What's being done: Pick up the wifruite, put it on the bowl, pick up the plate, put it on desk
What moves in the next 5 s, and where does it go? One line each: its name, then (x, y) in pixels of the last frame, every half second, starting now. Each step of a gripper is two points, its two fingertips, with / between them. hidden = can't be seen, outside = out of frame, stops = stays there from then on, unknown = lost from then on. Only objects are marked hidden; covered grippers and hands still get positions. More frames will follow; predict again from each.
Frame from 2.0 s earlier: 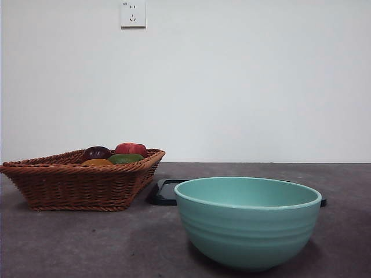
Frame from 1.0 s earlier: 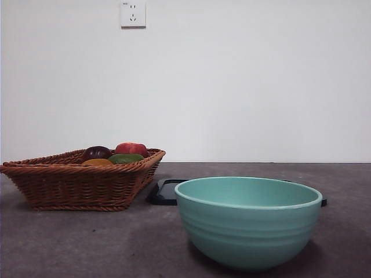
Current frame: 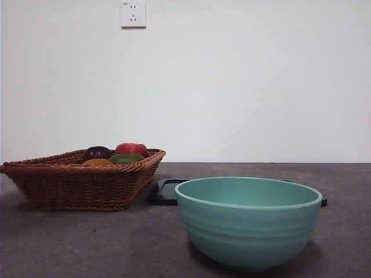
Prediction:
orange fruit: (97, 175) (97, 175) (97, 175) (97, 175) (97, 175) (97, 175) (97, 175) (97, 175) (90, 159) (90, 85) (135, 16)
left gripper: outside outside outside outside outside (41, 93)/(99, 81) (58, 135)/(114, 129) (72, 177)/(120, 175) (70, 166)/(110, 165) (70, 89)/(112, 90) (108, 25)/(162, 16)

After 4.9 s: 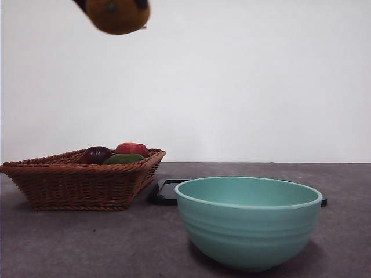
orange fruit: (117, 10) (202, 43) (244, 155) (247, 209) (246, 211) (248, 220) stops
left gripper: (90, 16)/(143, 10) (175, 61)/(234, 44) (216, 164)/(278, 168) (220, 218)/(280, 224) (216, 220)/(281, 226) (207, 223)/(292, 229) (200, 48)/(286, 7) outside outside outside outside

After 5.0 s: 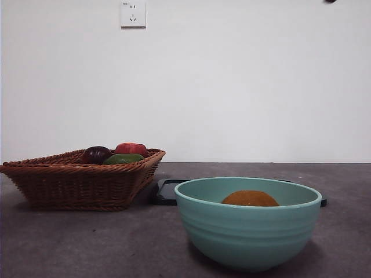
orange fruit: (249, 221) (249, 221) (249, 222) (246, 222) (236, 187) (222, 165) (219, 176) hidden hidden hidden hidden
teal bowl: (248, 222) (248, 222) (248, 222) (254, 222) (242, 186) (223, 164) (220, 175) (222, 176) stops
right gripper: outside (288, 127)/(354, 145) (275, 200)/(342, 205) (289, 212)/(308, 211) (279, 177)/(284, 176) (254, 155)/(258, 155) (248, 166)/(252, 166) (254, 84)/(292, 89) outside outside outside

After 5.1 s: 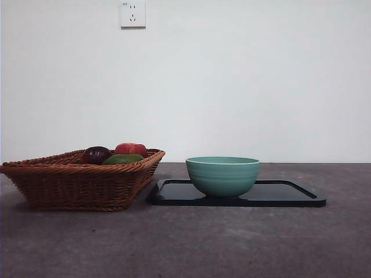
orange fruit: hidden hidden hidden hidden hidden hidden hidden hidden (218, 149) (200, 95) (154, 84)
left gripper: outside outside outside (175, 49)/(235, 36) (198, 119)/(250, 117) (200, 152)/(251, 151) (201, 168)/(245, 168) (204, 176)/(238, 176) (204, 151)/(236, 151) (184, 95)/(219, 97) (137, 82)/(174, 85)

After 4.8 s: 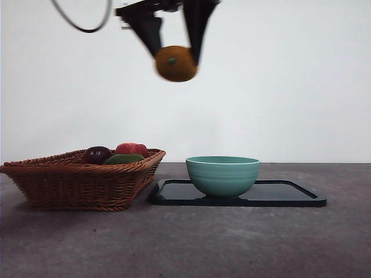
orange fruit: (176, 64) (127, 109) (88, 151) (92, 177) stops
left gripper: (159, 62)/(196, 65) (110, 107)/(146, 110) (72, 150)/(107, 153) (75, 178)/(110, 179) (65, 156)/(122, 155) outside outside outside outside outside outside
right gripper: outside outside outside outside outside outside outside outside (252, 28)/(315, 60) (228, 120)/(279, 135) (243, 168)/(267, 173)

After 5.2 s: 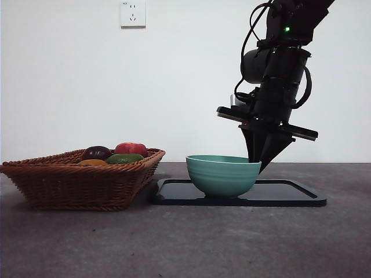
teal bowl: (223, 175) (231, 141) (225, 146) (240, 197) (247, 217) stops
right gripper: (253, 173)/(257, 174) (264, 135)/(269, 135) (271, 132)/(278, 131) (282, 186)/(289, 184) (263, 200)/(316, 202) outside outside outside outside outside outside

